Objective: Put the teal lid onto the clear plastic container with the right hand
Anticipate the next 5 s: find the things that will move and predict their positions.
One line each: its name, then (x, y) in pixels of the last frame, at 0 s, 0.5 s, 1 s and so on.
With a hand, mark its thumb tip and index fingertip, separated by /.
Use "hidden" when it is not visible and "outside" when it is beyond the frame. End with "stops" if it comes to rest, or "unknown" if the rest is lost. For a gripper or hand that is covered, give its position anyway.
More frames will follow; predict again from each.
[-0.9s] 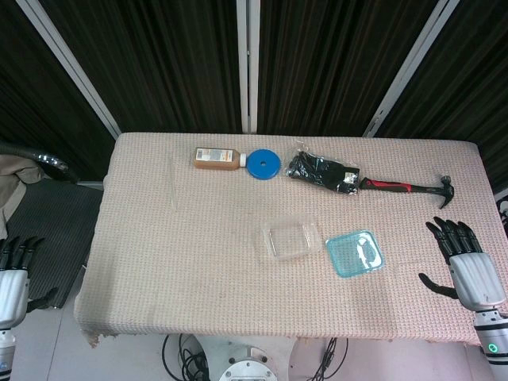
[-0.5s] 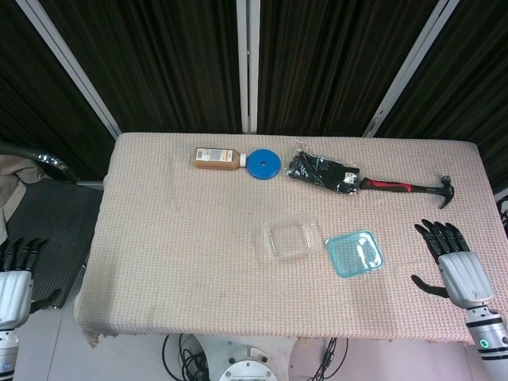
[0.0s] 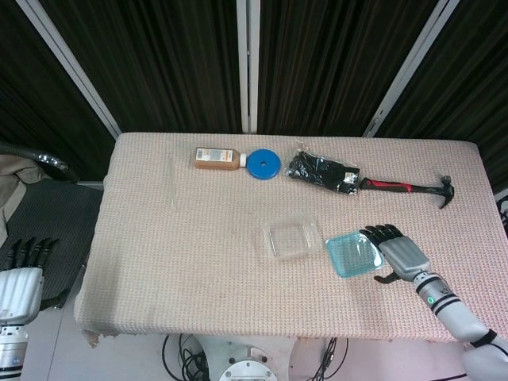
teal plastic lid: (355, 253) (355, 253) (356, 251) (354, 241) (329, 231) (296, 235) stops
left robot hand: (67, 291)/(59, 240) (69, 290)/(60, 240) (71, 290)/(62, 239) (72, 289)/(63, 238) (73, 287)/(63, 237) (75, 285)/(65, 235) (76, 284)/(66, 234) (77, 284)/(66, 234) stops
right robot hand: (374, 278)/(360, 231) (357, 274)/(337, 232) (355, 273)/(338, 232) (352, 265)/(336, 221) (327, 256)/(311, 210) (293, 259)/(276, 215) (288, 261)/(271, 218) (291, 260)/(273, 218) (293, 264)/(273, 219) (308, 266)/(289, 218) (312, 268)/(294, 221)

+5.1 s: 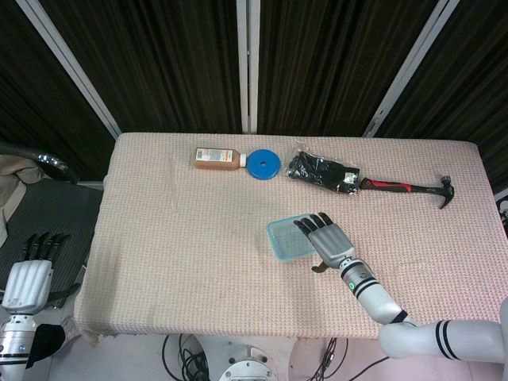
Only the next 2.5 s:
right robot hand: (312, 268)/(294, 221) (300, 275)/(276, 228) (288, 279)/(261, 237) (294, 289)/(266, 245) (302, 301)/(273, 257) (302, 301)/(274, 257)

